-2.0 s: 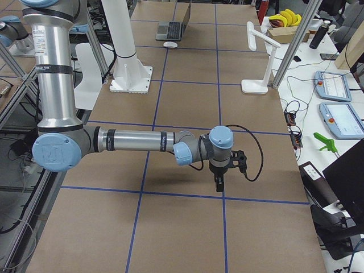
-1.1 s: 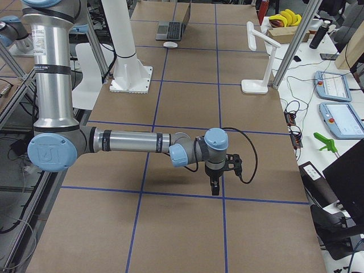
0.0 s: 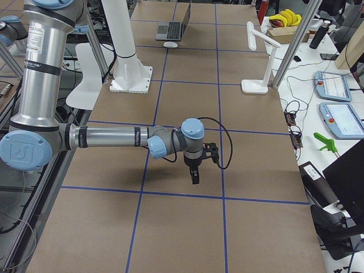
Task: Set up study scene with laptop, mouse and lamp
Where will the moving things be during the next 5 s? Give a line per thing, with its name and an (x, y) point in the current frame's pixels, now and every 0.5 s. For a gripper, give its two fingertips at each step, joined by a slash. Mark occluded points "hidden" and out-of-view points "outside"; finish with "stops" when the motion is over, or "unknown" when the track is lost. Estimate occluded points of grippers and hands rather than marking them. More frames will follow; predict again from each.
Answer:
robot's left gripper: outside outside outside outside outside outside outside (189, 0)/(198, 0) (185, 1)/(195, 1) (185, 2)/(195, 2) (184, 4)/(194, 4)
robot's right gripper: (192, 167)/(195, 183) (186, 168)/(189, 184) (182, 168)/(185, 185) (179, 169)/(182, 186) (178, 169)/(181, 186) (178, 169)/(181, 186) (177, 169)/(180, 186) (174, 170)/(177, 187) (170, 166)/(173, 184) stops

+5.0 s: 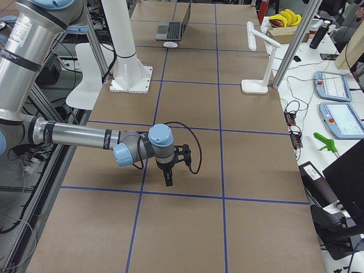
robot's left gripper: (184, 4)/(194, 4) (184, 5)/(193, 6) (185, 7)/(191, 8) (187, 8)/(188, 8) (187, 8)/(188, 8) (186, 6)/(187, 6) (189, 6)/(190, 6) (190, 6)/(190, 6) (191, 6)/(191, 6) (193, 5)/(193, 5) (193, 4)/(194, 4)

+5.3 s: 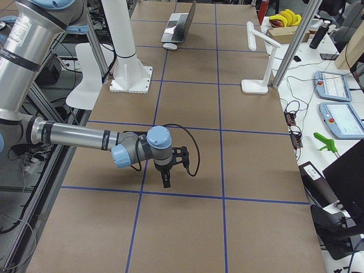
grey laptop: (180, 24) (182, 22) (183, 22) (185, 22) (187, 22) (187, 22) (188, 23) (188, 24) (188, 27) (187, 30) (187, 33)
robot's left gripper: (195, 2)/(195, 3) outside outside outside outside outside outside outside outside (205, 3)/(206, 4) (204, 7)/(205, 7)

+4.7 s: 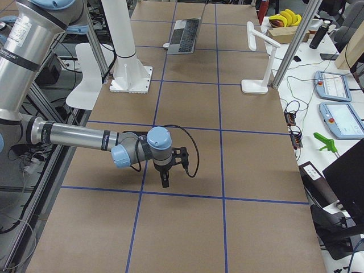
grey laptop: (187, 32) (187, 33) (187, 35) (187, 36) (189, 36) (192, 37) (195, 38) (198, 39) (200, 40) stops
robot's left gripper: (205, 5)/(206, 5) (205, 7)/(205, 7) (205, 8)/(206, 9) (207, 10)/(208, 10) (208, 10)/(209, 11) (209, 11)/(210, 11) (211, 13)/(212, 13) (215, 14)/(215, 15) (217, 16)/(218, 16) stops

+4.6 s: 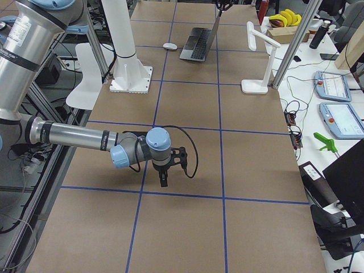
grey laptop: (201, 41) (202, 42) (203, 43) (203, 45) (203, 47) (201, 50) (199, 53) (198, 56) (198, 59) (201, 62) (203, 64)
robot's left gripper: (218, 18)/(219, 18) (219, 19)/(220, 19) (219, 19)/(220, 19) (219, 22)/(220, 22) (218, 26)/(219, 26) (216, 30)/(217, 31) (216, 33)/(217, 33) (217, 37)/(218, 38) (218, 40)/(219, 40) (220, 42)/(220, 42) (222, 44)/(222, 44)

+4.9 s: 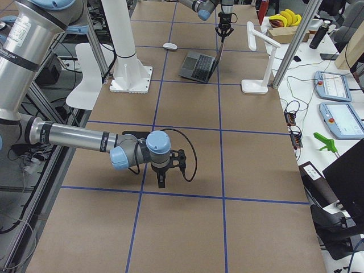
grey laptop: (203, 64) (205, 66) (206, 68) (208, 71) (211, 72) (214, 73) (215, 75) (214, 76) (213, 77) stops
robot's left gripper: (221, 44)/(222, 44) (223, 45)/(223, 45) (222, 48)/(223, 47) (223, 48)/(224, 48) (225, 48)/(225, 48) (226, 48)/(227, 48) (225, 50)/(225, 50) (222, 53)/(223, 53) (222, 53)/(222, 53) (220, 53)/(224, 52) (218, 50)/(230, 49)

